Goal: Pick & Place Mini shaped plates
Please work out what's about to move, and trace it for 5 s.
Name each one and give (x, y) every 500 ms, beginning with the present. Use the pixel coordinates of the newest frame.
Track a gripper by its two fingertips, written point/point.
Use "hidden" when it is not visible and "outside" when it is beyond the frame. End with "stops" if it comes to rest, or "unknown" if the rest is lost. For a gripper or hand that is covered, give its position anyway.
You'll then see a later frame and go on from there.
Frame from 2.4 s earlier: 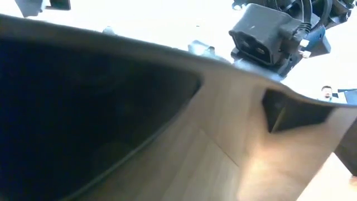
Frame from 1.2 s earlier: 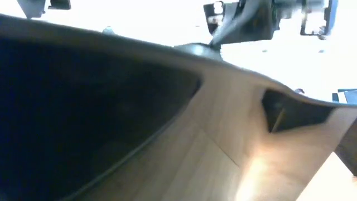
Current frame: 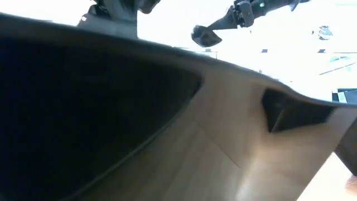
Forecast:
mini shaped plate: (206, 37) (203, 52) hidden hidden hidden hidden hidden hidden hidden hidden hidden
robot's left gripper: (133, 48)/(141, 39) (154, 44)/(162, 39) (137, 12)/(143, 7) (131, 16)/(136, 13) (131, 17)/(136, 13) (131, 16)/(136, 13) (131, 16)/(136, 13) (134, 15)/(139, 12) (153, 16)/(157, 13) (154, 23)/(158, 21) (154, 23)/(158, 21)
robot's right gripper: (209, 28)/(209, 28) (208, 49)/(208, 49) (202, 65)/(202, 65) (200, 61)/(200, 61) (196, 62)/(196, 62) (196, 62)/(196, 62) (197, 64)/(196, 60) (206, 46)/(207, 46) (212, 48)/(215, 52) (202, 60)/(208, 69) (201, 68)/(207, 74)

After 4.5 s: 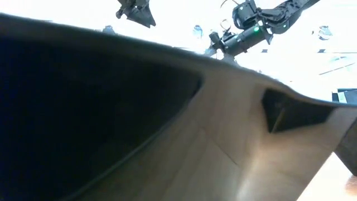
robot's left gripper: (154, 23)/(158, 21) (154, 23)/(158, 21) (154, 23)/(158, 21) (161, 28)/(164, 26) (185, 51)/(187, 51) (199, 57)/(202, 58) (194, 62)/(198, 63) (193, 65)/(196, 66) (192, 70)/(195, 71) (195, 70)/(195, 70) (199, 62)/(200, 62)
robot's right gripper: (202, 60)/(208, 69) (201, 68)/(207, 74) (202, 66)/(206, 70) (206, 61)/(207, 60) (222, 44)/(224, 43) (230, 35)/(233, 34) (230, 36)/(233, 35) (230, 36)/(233, 35) (230, 36)/(233, 35) (230, 36)/(233, 35) (228, 40)/(231, 40)

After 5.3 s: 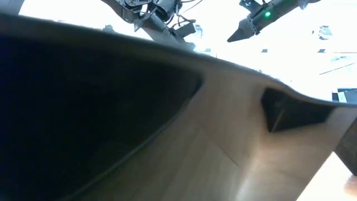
robot's left gripper: (197, 62)/(197, 63) (196, 62)/(198, 62) (196, 62)/(198, 63) (195, 63)/(197, 64) (195, 62)/(198, 63) (194, 64)/(196, 65) (191, 64)/(193, 66) (195, 62)/(195, 62) (197, 56)/(197, 56) (194, 55)/(194, 55) (191, 50)/(197, 48)

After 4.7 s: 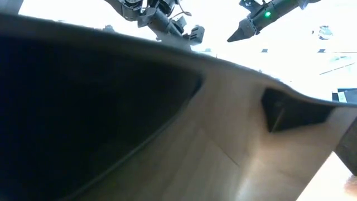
robot's left gripper: (193, 53)/(195, 53) (191, 43)/(198, 40) (192, 54)/(195, 55) (193, 61)/(196, 63) (193, 62)/(196, 64) (194, 62)/(197, 63) (192, 69)/(195, 70) (193, 67)/(196, 69) (197, 65)/(197, 65) (196, 50)/(196, 50) (191, 52)/(191, 52)

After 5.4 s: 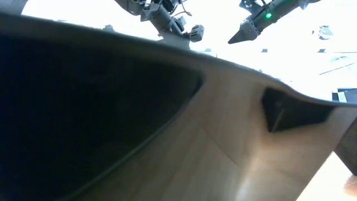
robot's left gripper: (191, 53)/(192, 53) (190, 54)/(193, 54) (191, 40)/(199, 38) (164, 40)/(170, 33) (110, 76)/(98, 71) (101, 109)/(82, 111) (120, 111)/(102, 116) (120, 87)/(101, 88) (103, 117)/(85, 121) (107, 124)/(99, 126) (140, 70)/(140, 70)

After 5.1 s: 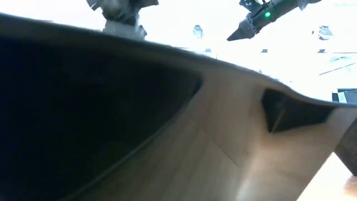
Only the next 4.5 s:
robot's left gripper: (154, 50)/(154, 50) (177, 33)/(178, 32) (195, 54)/(195, 54) (195, 57)/(195, 57) (191, 61)/(192, 61) (190, 61)/(193, 63) (197, 39)/(201, 41) (194, 56)/(197, 55) (191, 43)/(190, 38) (186, 52)/(187, 50)
robot's right gripper: (228, 40)/(230, 38) (232, 43)/(234, 41) (234, 45)/(236, 42) (234, 45)/(237, 43) (234, 45)/(237, 43) (234, 45)/(237, 43) (234, 45)/(237, 43) (235, 47)/(238, 45) (233, 47)/(236, 45) (230, 49)/(232, 49)

